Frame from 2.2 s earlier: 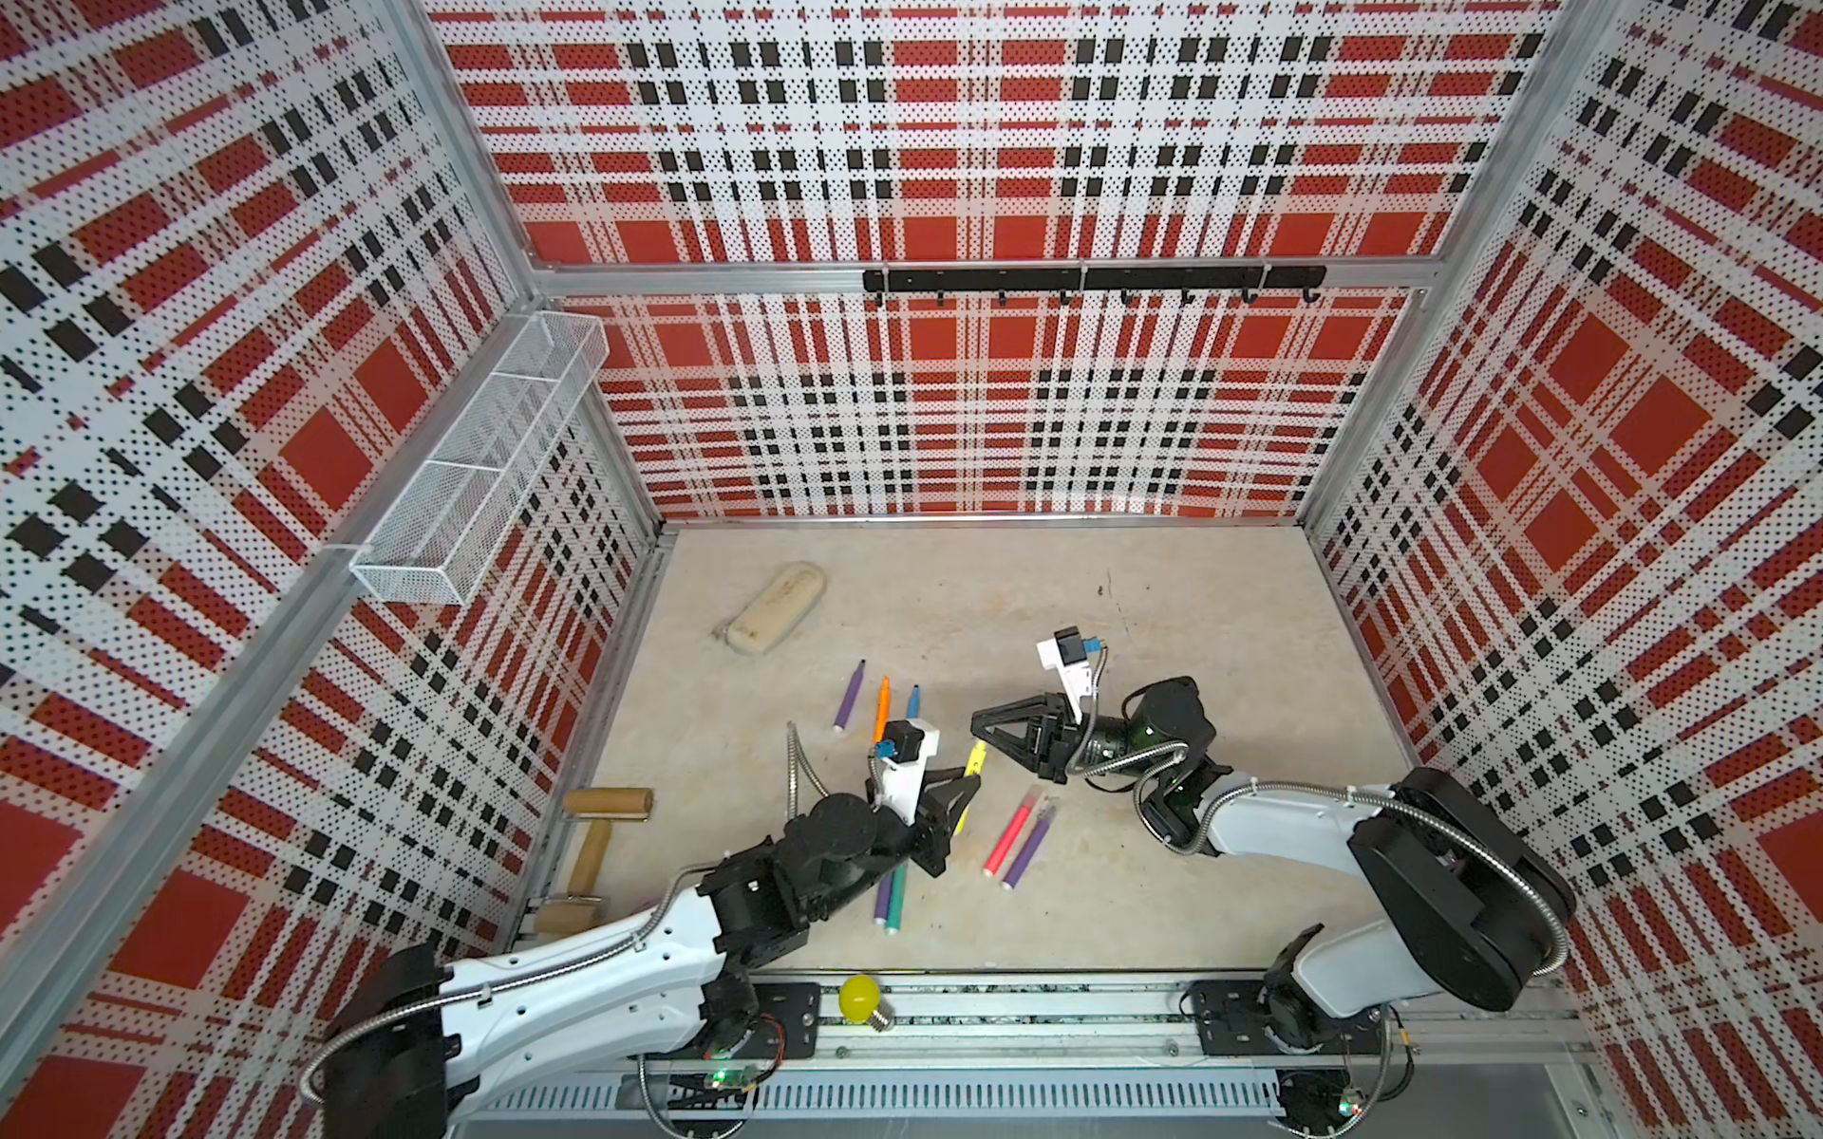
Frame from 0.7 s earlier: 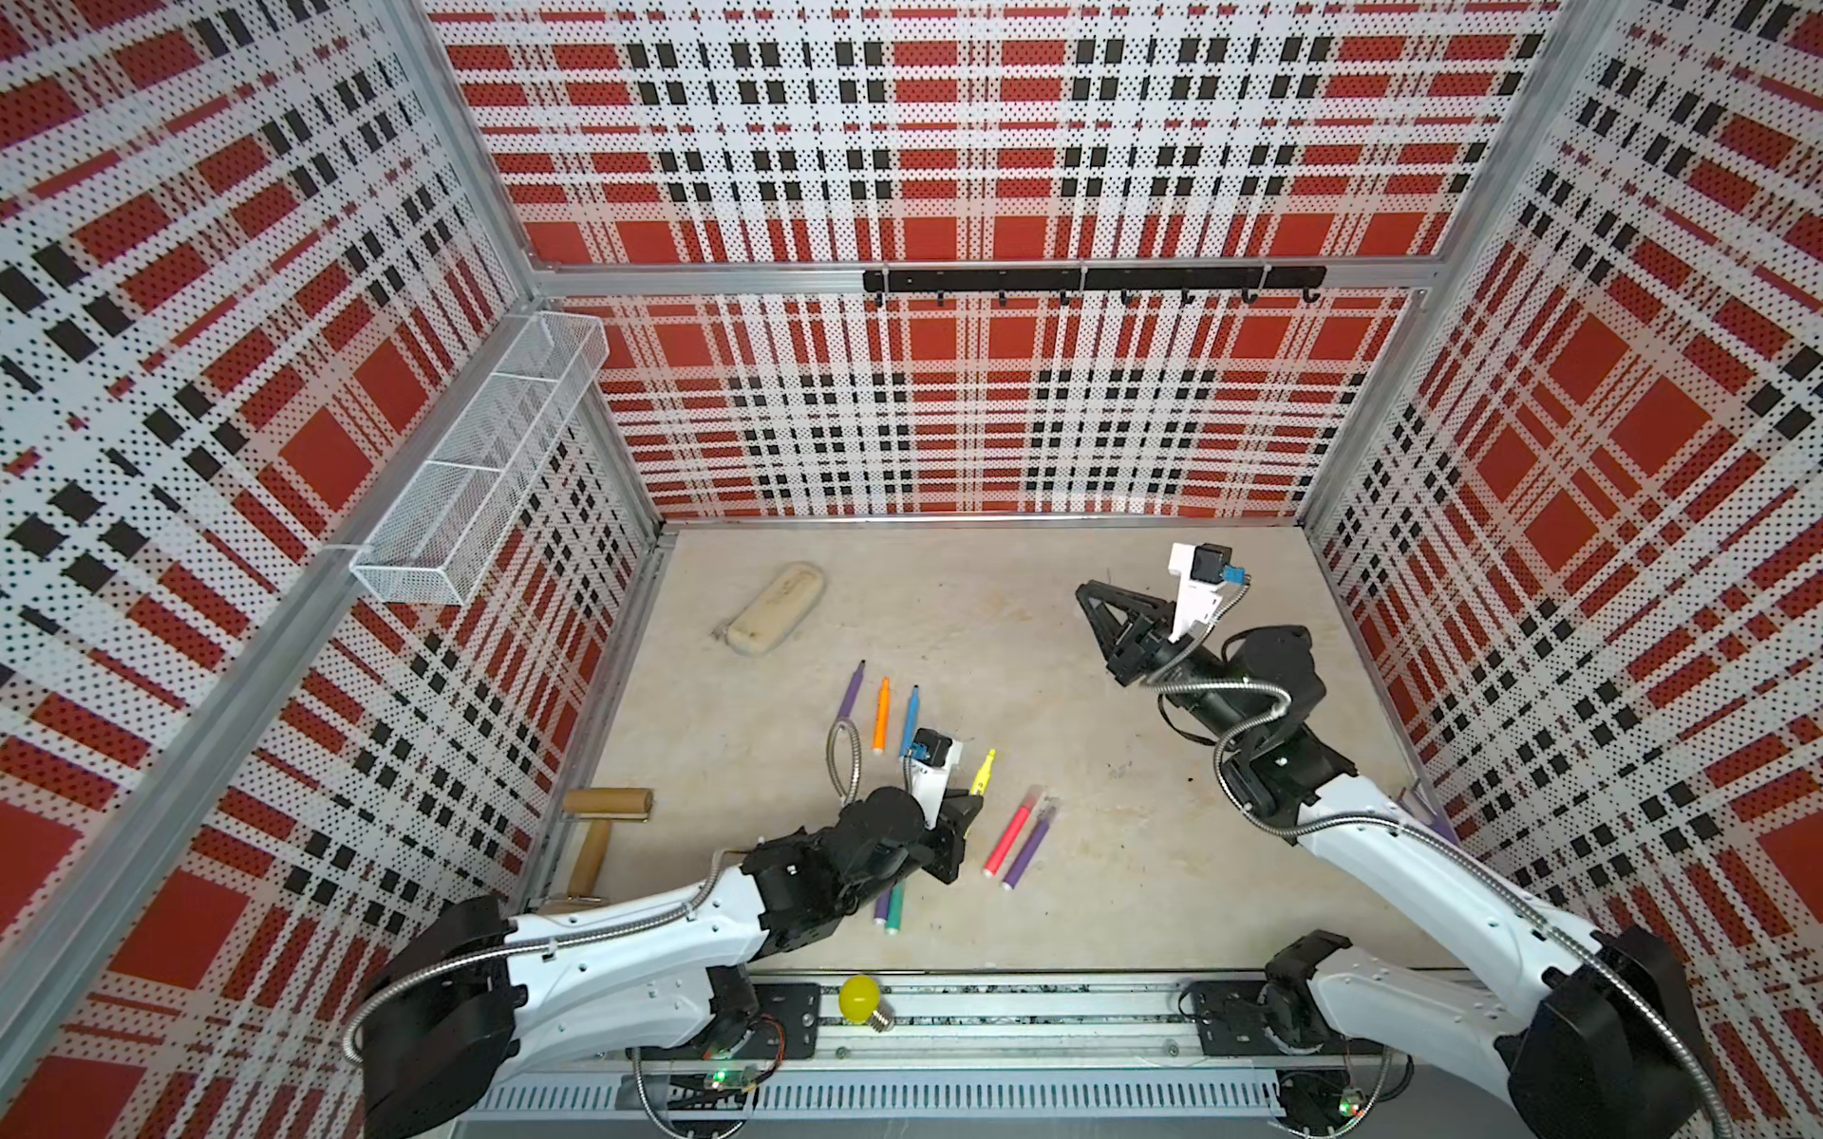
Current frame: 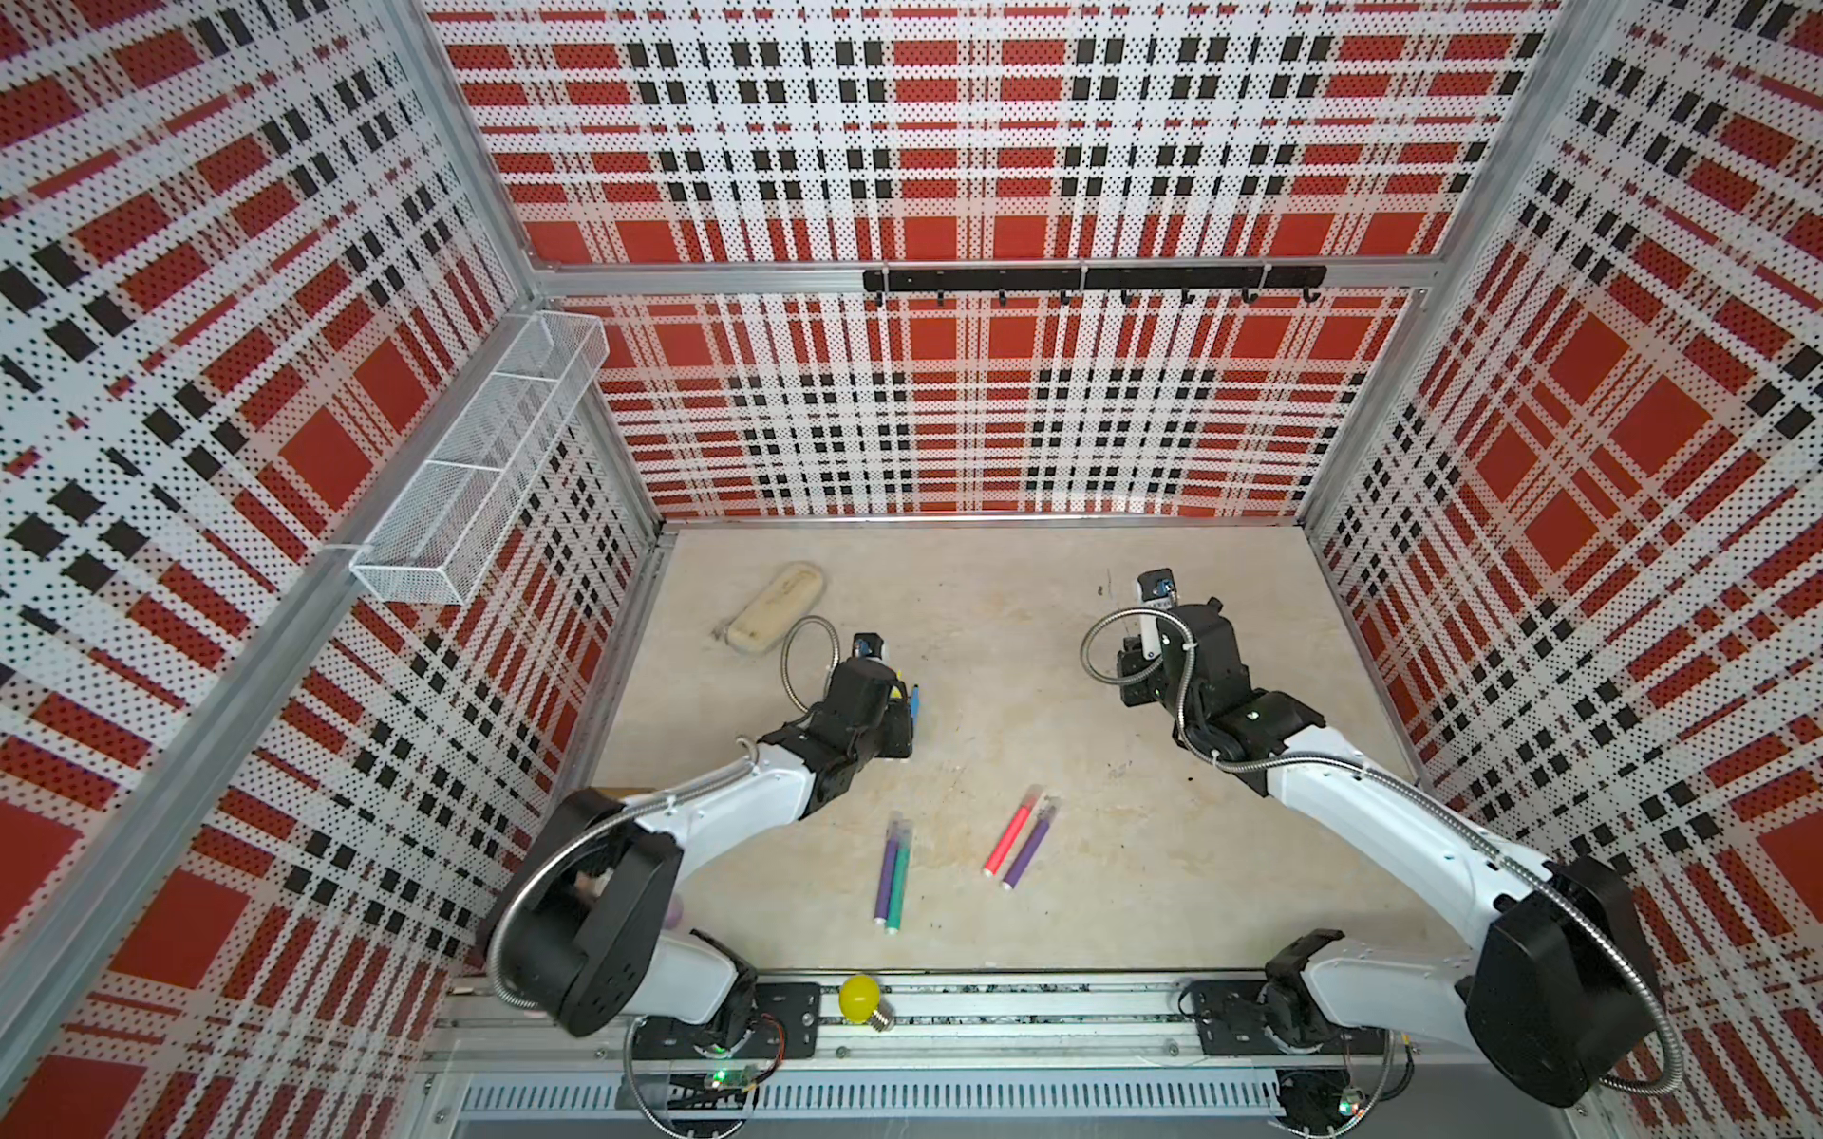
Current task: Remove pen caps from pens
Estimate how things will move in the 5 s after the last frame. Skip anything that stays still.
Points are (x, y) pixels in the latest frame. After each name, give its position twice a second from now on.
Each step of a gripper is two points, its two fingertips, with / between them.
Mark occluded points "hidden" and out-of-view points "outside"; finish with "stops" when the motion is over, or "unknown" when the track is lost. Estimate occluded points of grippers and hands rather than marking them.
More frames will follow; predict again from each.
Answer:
pink pen: (1008, 831) (1008, 831) (1008, 831) (1008, 831) (1008, 831) (1008, 831) (1008, 831) (1008, 831) hidden (968, 755) (973, 752)
robot's left gripper: (889, 711)/(898, 711) (886, 713)/(898, 713) (886, 710)/(902, 710) (875, 657)/(900, 659) (867, 665)/(897, 667) (913, 699)/(944, 708) (961, 793)/(990, 816) (980, 828)/(1006, 855) (991, 830)/(999, 838) (954, 780)/(962, 784) (965, 766)/(972, 771)
robot's right gripper: (1129, 643)/(1140, 641) (1130, 646)/(1142, 644) (1130, 644)/(1142, 642) (1103, 639)/(1113, 636) (1135, 637)/(1145, 634) (1144, 658)/(1154, 655) (1130, 669)/(1148, 664) (1127, 656)/(1152, 650) (1107, 629)/(1137, 620) (1075, 684)/(1100, 675) (1014, 716)/(1012, 705)

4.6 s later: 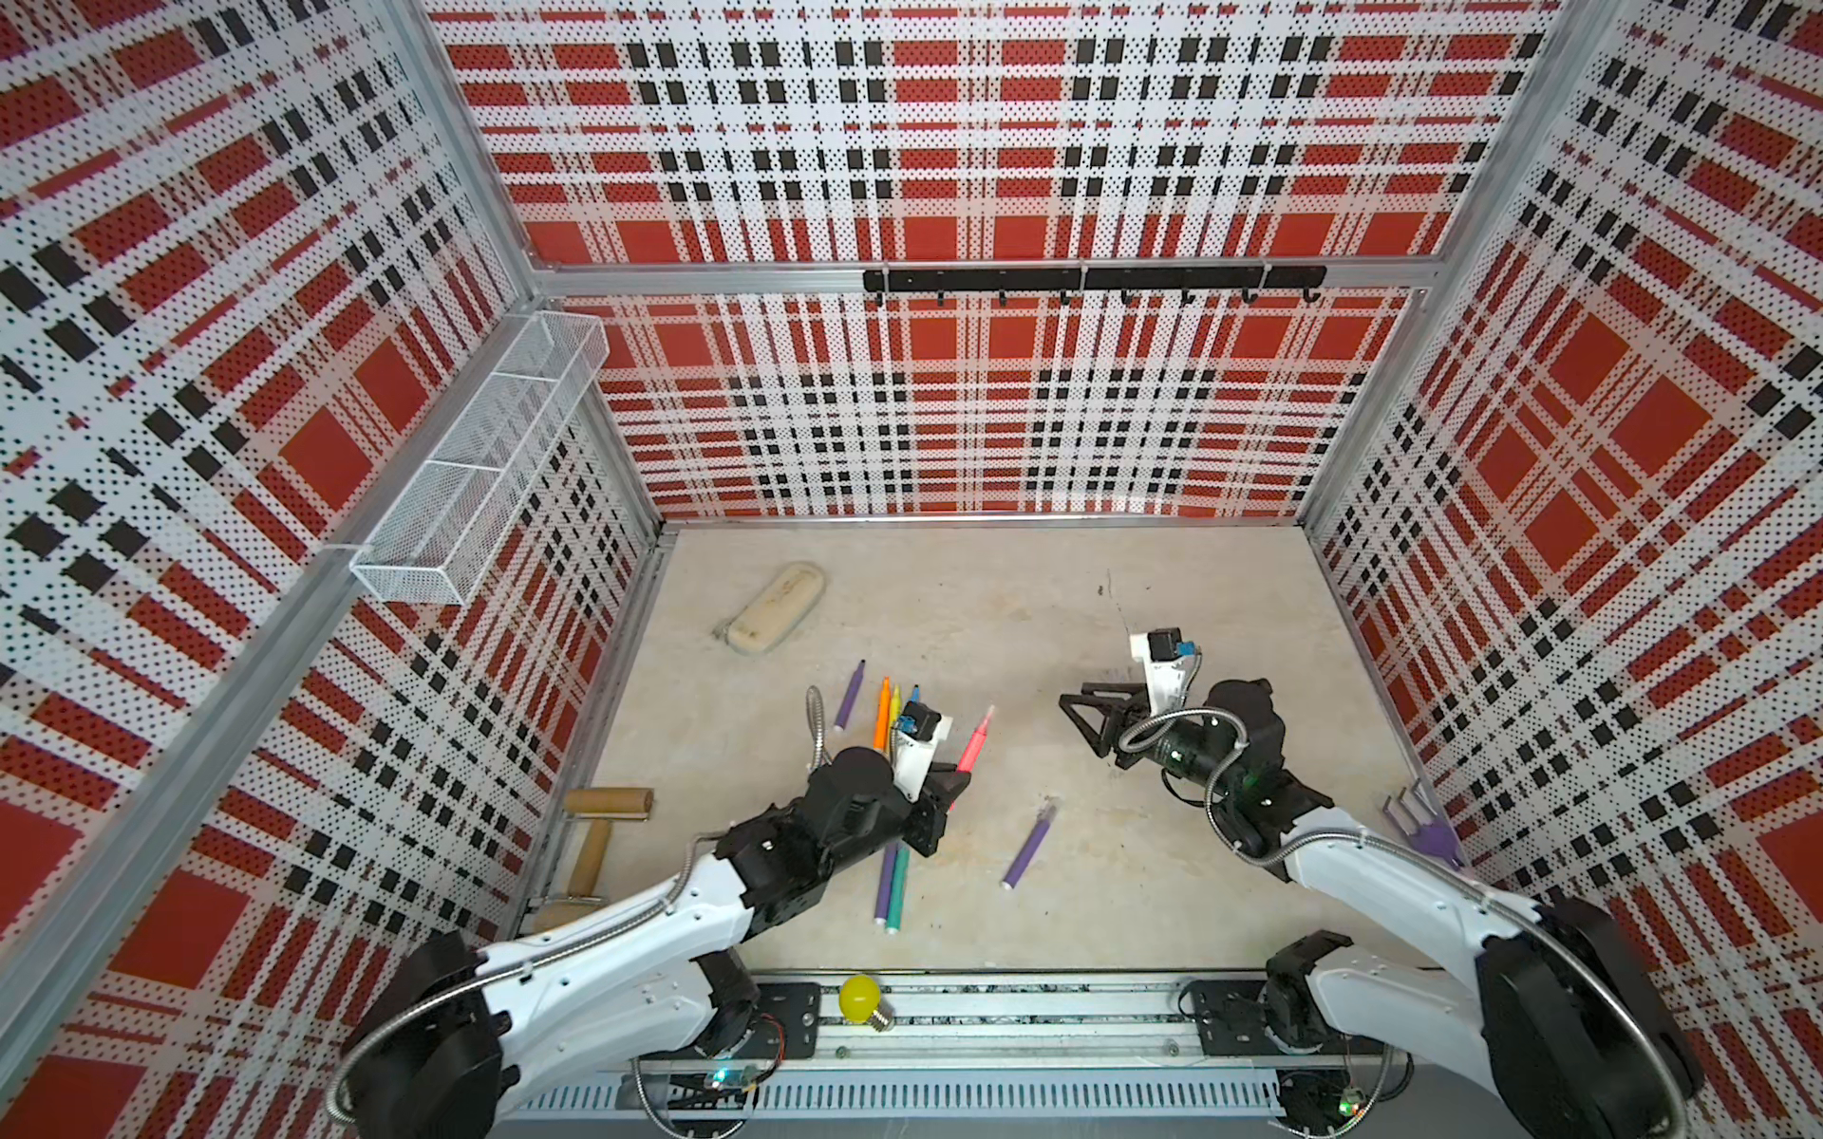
pink pen: (968, 755) (974, 752) (977, 772) (979, 774) (982, 765) (973, 768) (961, 774) (915, 751) (857, 712) hidden hidden
robot's left gripper: (958, 771)/(966, 775) (969, 771)/(976, 776) (976, 775)/(983, 780) (985, 780)/(991, 785) (984, 768)/(990, 774) (991, 760)/(998, 765) (985, 858)/(992, 863) (881, 734)/(890, 735) (858, 733)/(866, 733) (868, 716)/(877, 717) (859, 697)/(885, 699)
robot's right gripper: (1061, 700)/(1081, 690) (1000, 723)/(997, 711) (989, 722)/(988, 715) (987, 721)/(987, 716) (991, 699)/(991, 695) (1000, 683)/(999, 681) (1076, 559)/(1079, 555) (1119, 596)/(1130, 595) (1134, 640)/(1146, 638) (1130, 644)/(1141, 642) (1094, 660)/(1104, 658)

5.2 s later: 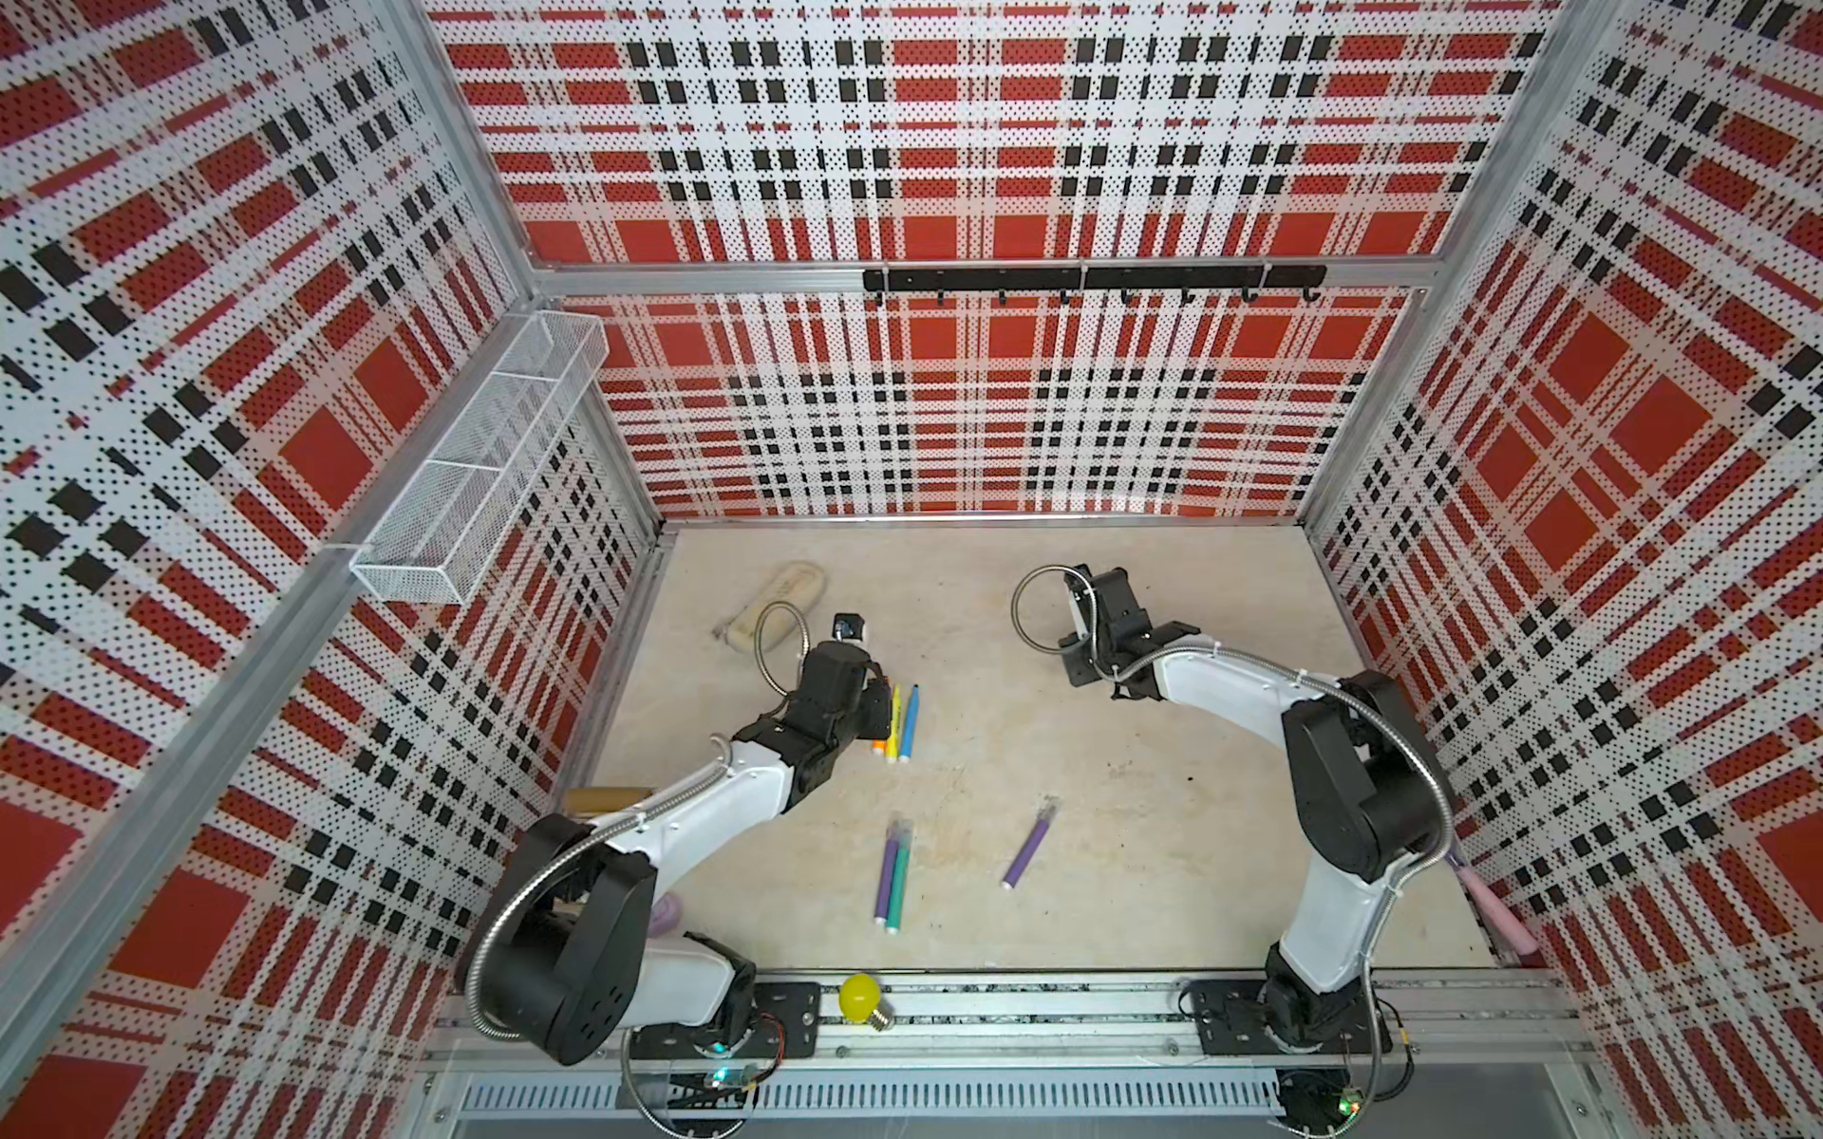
purple pen: (1028, 843) (1028, 843) (1028, 843) hidden hidden hidden (978, 778) (987, 783) (994, 783) (1001, 777) (1018, 765)
robot's left gripper: (858, 688)/(886, 689) (918, 732)/(950, 745) (974, 832)/(1003, 861) (1026, 846)/(1052, 876) (1030, 854)/(1037, 862) (978, 811)/(987, 817) (969, 783)/(978, 789) (990, 776)/(999, 782) (997, 777)/(1006, 782) (1000, 772)/(1009, 777) (1021, 767)/(1030, 772)
robot's right gripper: (1078, 651)/(1088, 648) (1075, 672)/(1084, 668) (1069, 679)/(1085, 672) (1070, 667)/(1093, 657) (1074, 654)/(1100, 644) (1068, 658)/(1102, 646) (1020, 695)/(1040, 678) (988, 729)/(1004, 708) (995, 721)/(999, 715) (994, 707)/(998, 703) (1019, 695)/(1024, 692)

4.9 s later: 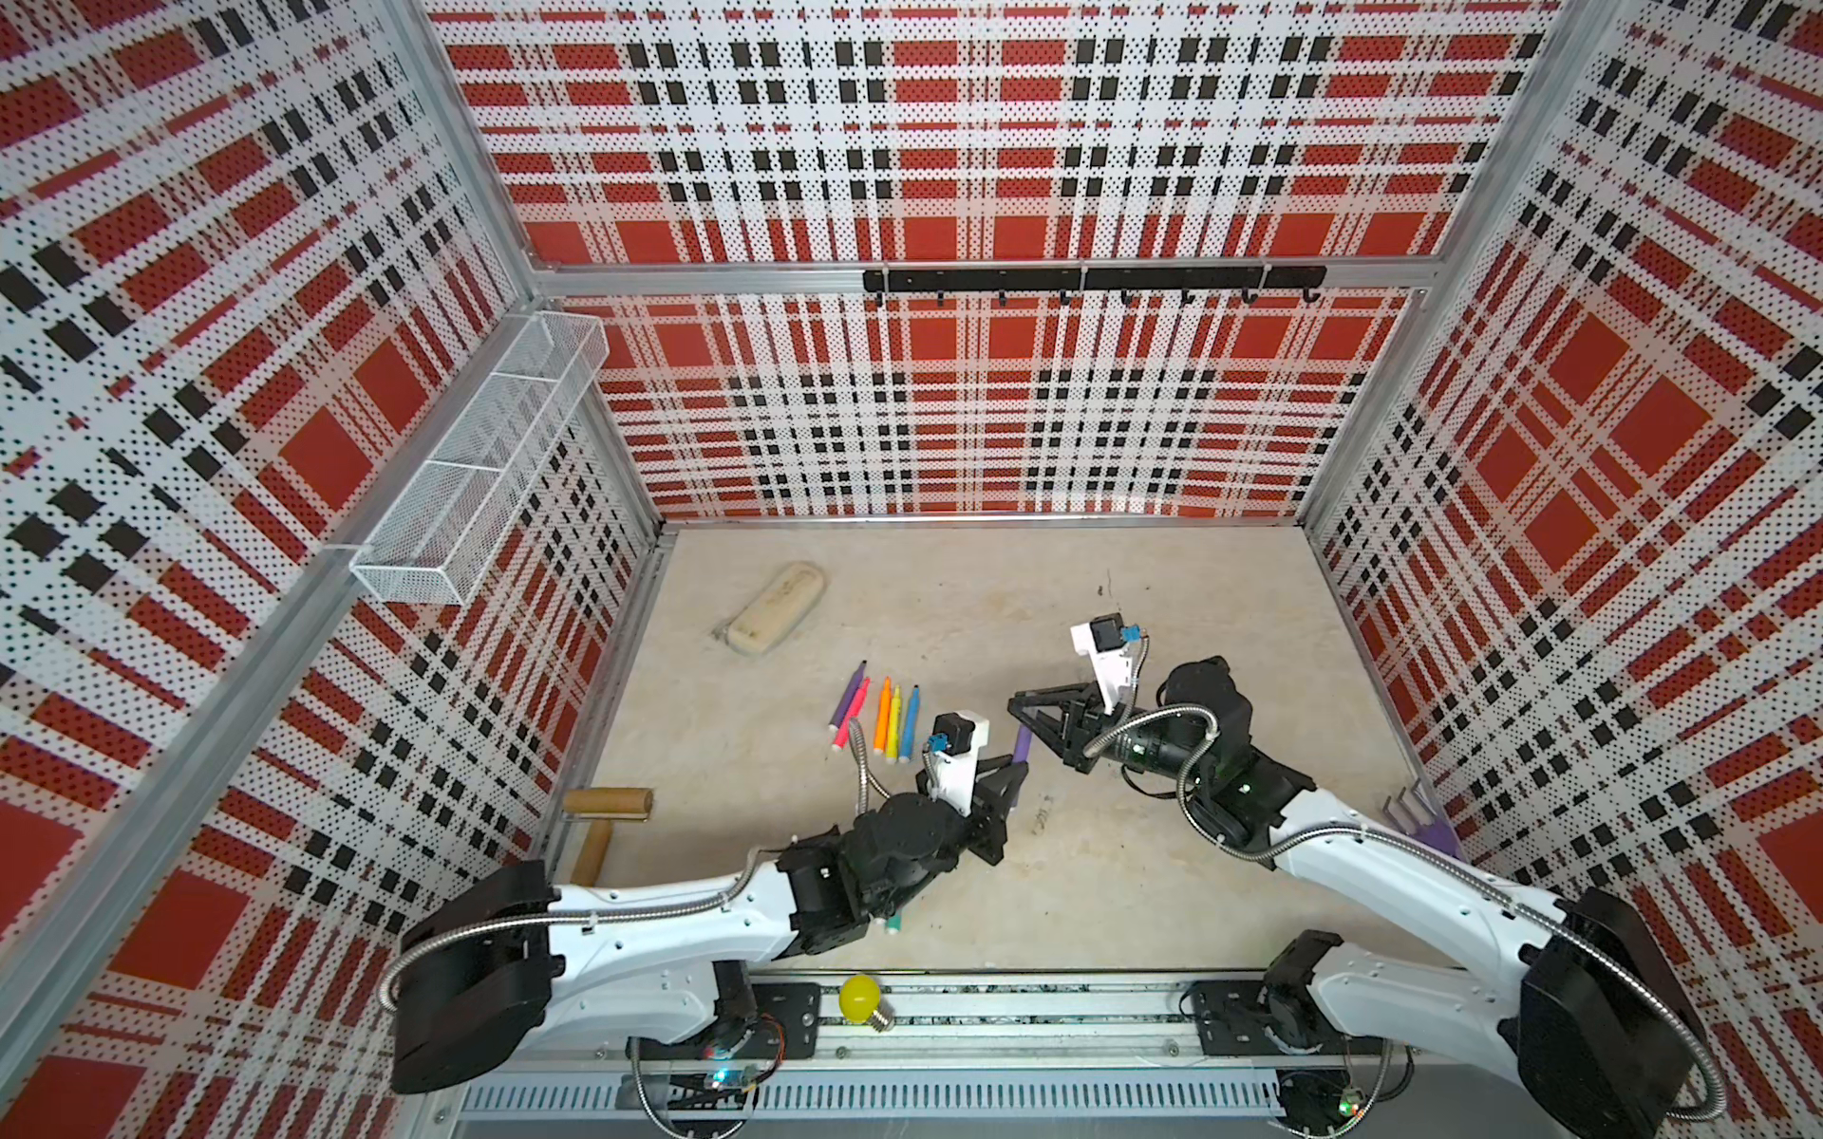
purple pen: (1014, 766) (1034, 760) (1000, 817) (924, 760) (863, 715) hidden hidden hidden hidden (863, 715) (863, 715)
robot's left gripper: (1015, 769)/(1024, 774) (1036, 769)/(1045, 774) (990, 828)/(998, 833) (848, 698)/(858, 698) (853, 723)/(862, 723) (866, 708)/(880, 709) (862, 709)/(882, 711) (869, 669)/(899, 674) (864, 724)/(901, 731) (877, 800)/(912, 808) (890, 860)/(923, 871)
robot's right gripper: (1013, 698)/(1018, 694) (1038, 683)/(1043, 680) (1093, 576)/(1099, 572) (1116, 647)/(1127, 645) (1109, 658)/(1119, 656) (1107, 659)/(1117, 657) (1106, 661)/(1117, 659) (1079, 681)/(1089, 677) (1068, 693)/(1078, 688) (1059, 695)/(1078, 685) (1050, 663)/(1074, 652)

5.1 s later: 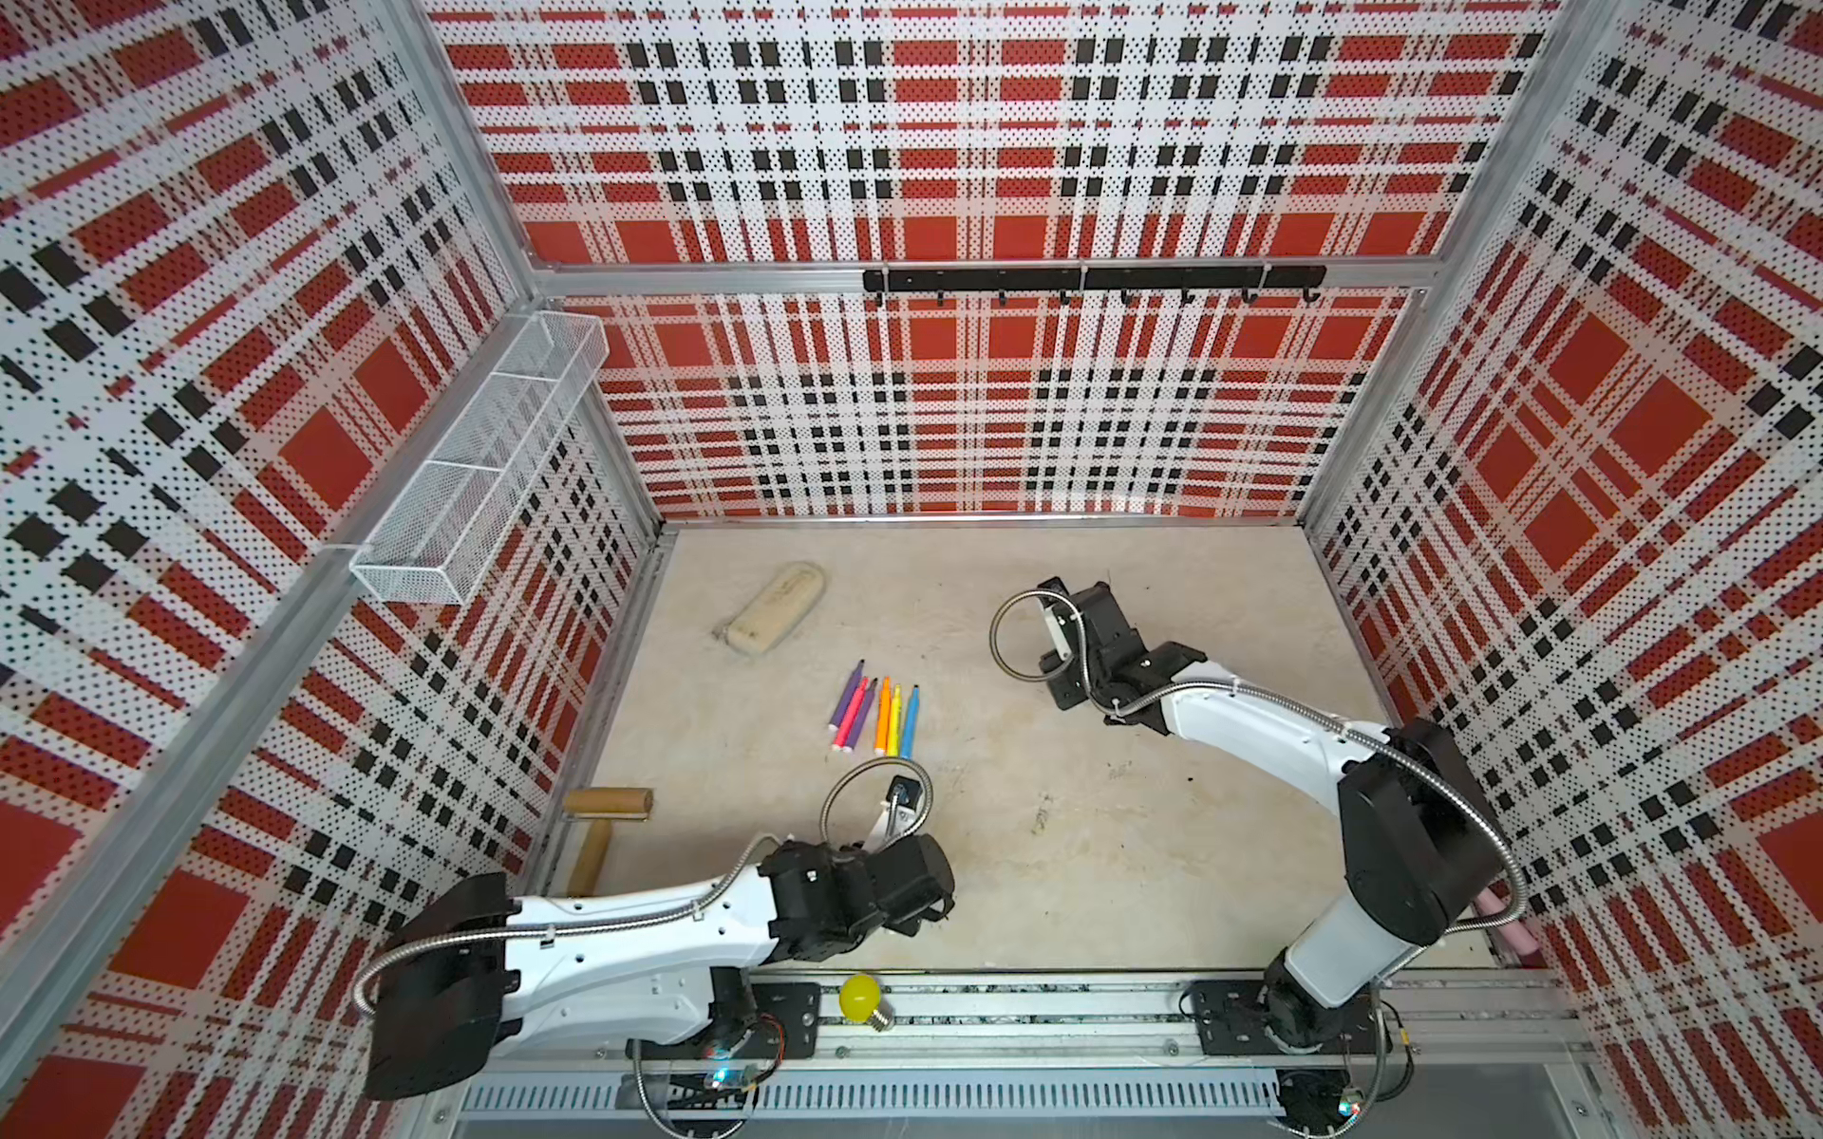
purple pen: hidden hidden hidden (920, 863) hidden hidden hidden hidden hidden (914, 814) (936, 807)
robot's left gripper: (889, 865)/(921, 876) (886, 882)/(914, 891) (902, 880)/(927, 887) (904, 866)/(932, 874) (906, 886)/(934, 897) (910, 866)/(937, 873) (898, 873)/(919, 879) (903, 882)/(923, 888) (908, 873)/(919, 876) (909, 836)/(920, 838) (921, 825)/(931, 828)
robot's right gripper: (1051, 666)/(1075, 655) (1049, 669)/(1075, 658) (1049, 668)/(1076, 656) (1049, 668)/(1076, 656) (1049, 668)/(1076, 656) (1048, 671)/(1075, 659) (1047, 673)/(1074, 661) (1046, 676)/(1073, 664) (1046, 676)/(1073, 664) (995, 696)/(1023, 679) (937, 746)/(947, 725)

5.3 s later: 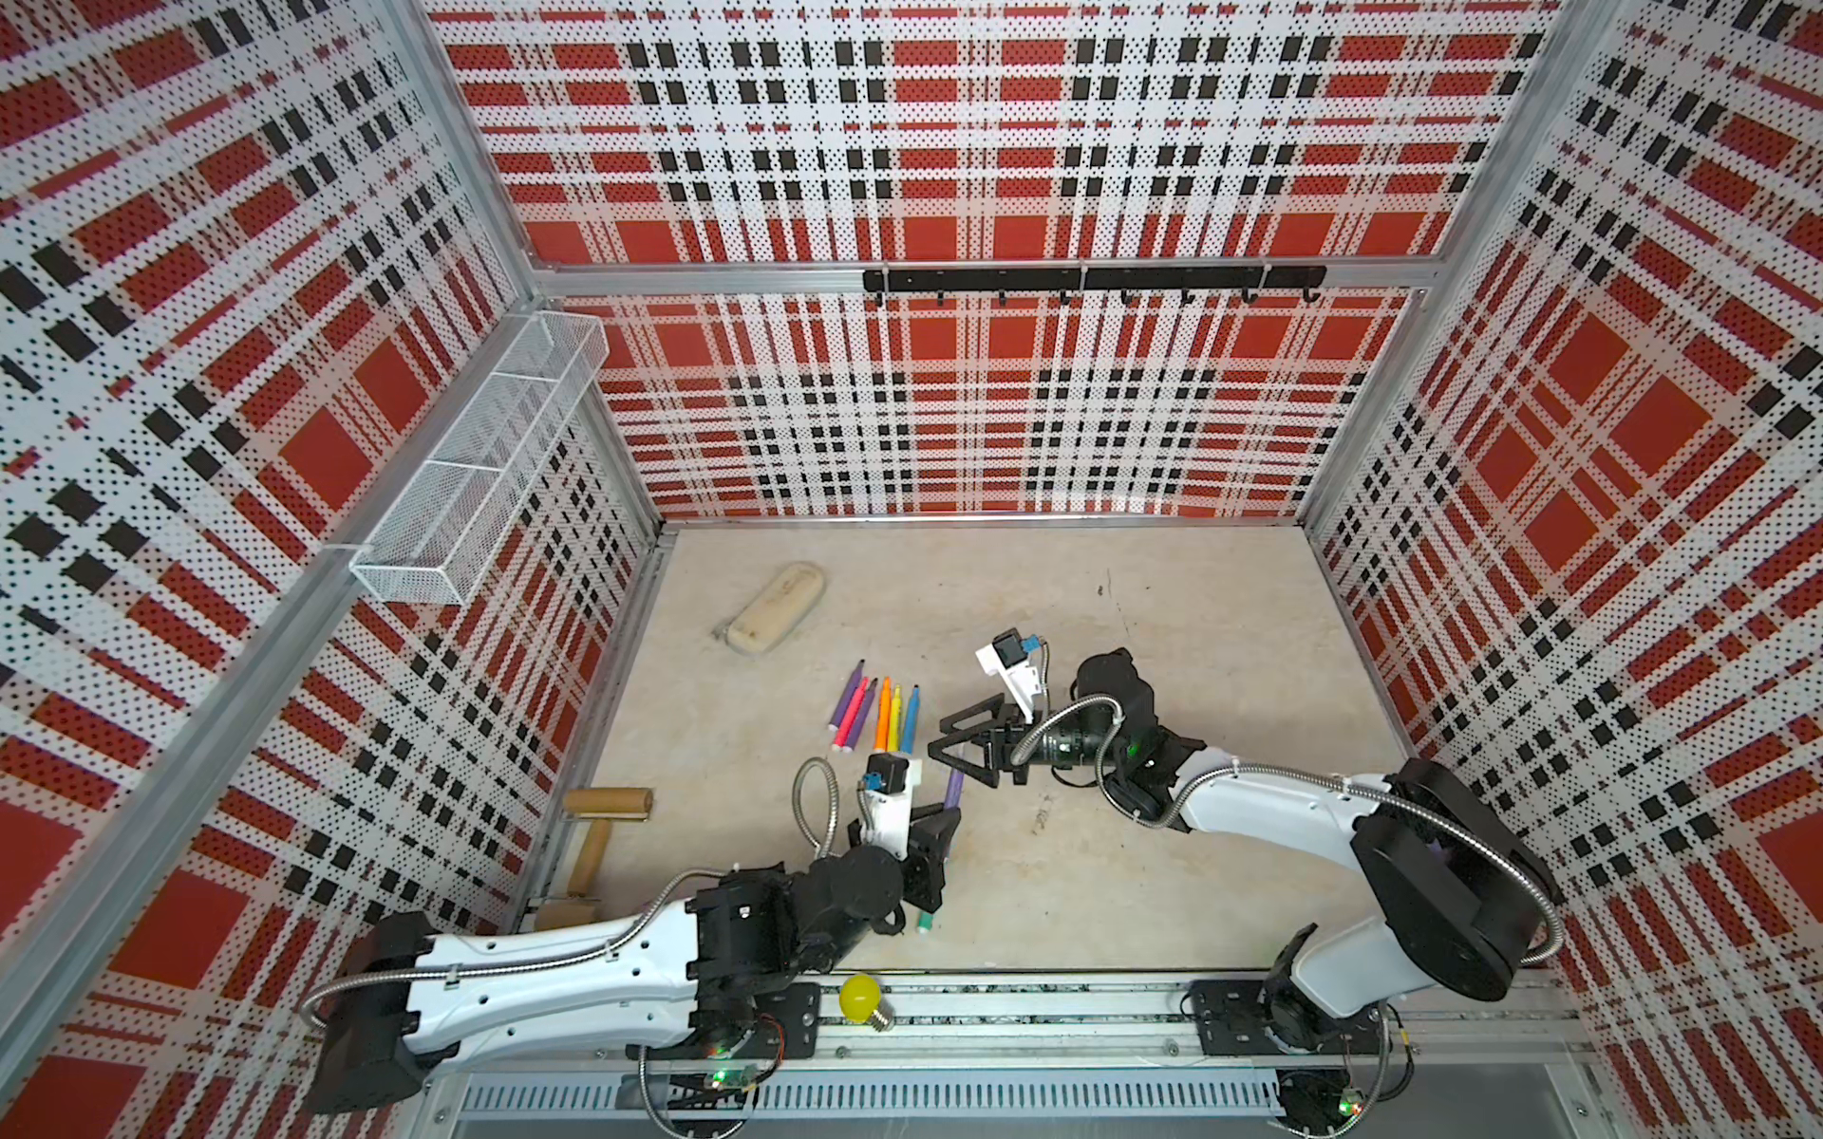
purple pen: (949, 803) (946, 800) (949, 799) (964, 776) (981, 732) (986, 703) (966, 746) (966, 757) (971, 763) (985, 766) (997, 766)
robot's left gripper: (946, 809)/(957, 813) (942, 802)/(952, 806) (941, 805)/(951, 809) (962, 801)/(972, 804) (961, 839)/(961, 839) (918, 802)/(953, 821) (941, 772)/(980, 792) (955, 771)/(984, 786) (978, 770)/(987, 774) (992, 772)/(1001, 776) (997, 818)/(1006, 822)
robot's right gripper: (929, 752)/(940, 730) (933, 749)/(939, 737) (931, 748)/(932, 743) (951, 734)/(953, 729) (984, 637)/(987, 632) (980, 648)/(985, 643) (947, 697)/(952, 692) (947, 709)/(951, 702) (950, 716)/(954, 710) (959, 708)/(965, 703) (998, 639)/(1003, 635)

